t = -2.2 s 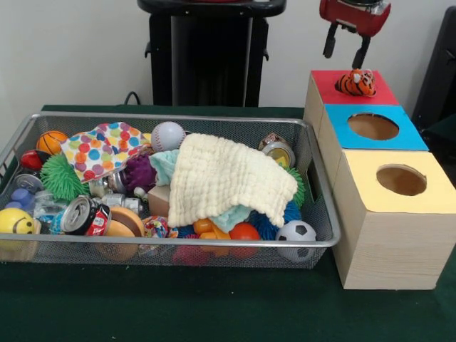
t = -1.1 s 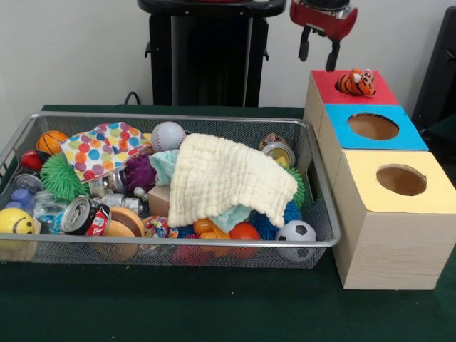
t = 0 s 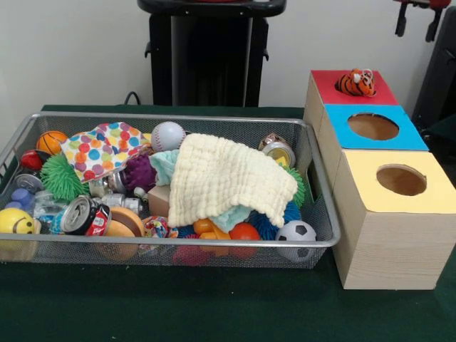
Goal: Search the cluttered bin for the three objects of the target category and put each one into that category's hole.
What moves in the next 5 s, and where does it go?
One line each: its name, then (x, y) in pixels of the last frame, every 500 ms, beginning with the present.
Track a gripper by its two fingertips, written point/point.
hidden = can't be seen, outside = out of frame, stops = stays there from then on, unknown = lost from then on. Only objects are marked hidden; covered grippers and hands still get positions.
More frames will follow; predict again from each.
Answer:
gripper: (419, 38)/(397, 35) (414, 60)/(392, 55) (402, 99)/(381, 95) (398, 112)/(378, 107) (398, 109)/(378, 105) (421, 76)/(400, 73) (428, 47)/(406, 44) (422, 49)/(400, 46) (387, 65)/(365, 61) (337, 68)/(318, 63) (318, 73)/(299, 67)

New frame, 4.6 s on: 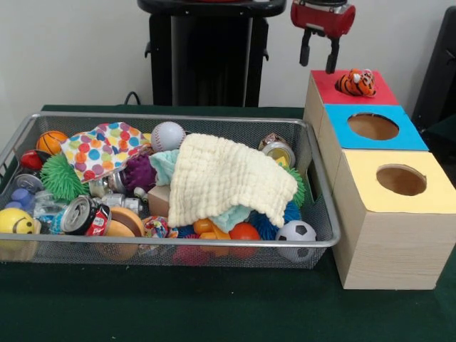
gripper: (320, 71)/(301, 65) (320, 73)/(301, 67) (327, 67)/(307, 62) (340, 38)/(320, 33) (346, 38)/(325, 33) (346, 51)/(326, 46) (349, 65)/(329, 60) (350, 72)/(330, 67) stops

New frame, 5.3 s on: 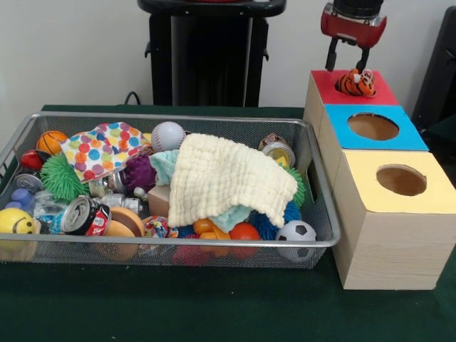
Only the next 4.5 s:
gripper: (349, 76)/(328, 70) (360, 75)/(338, 69) (376, 64)/(352, 58) (383, 64)/(358, 59) (377, 70)/(353, 64) (351, 85)/(328, 79) (291, 105)/(270, 97) (239, 130)/(218, 122) (215, 159)/(194, 152) (222, 172)/(200, 167)

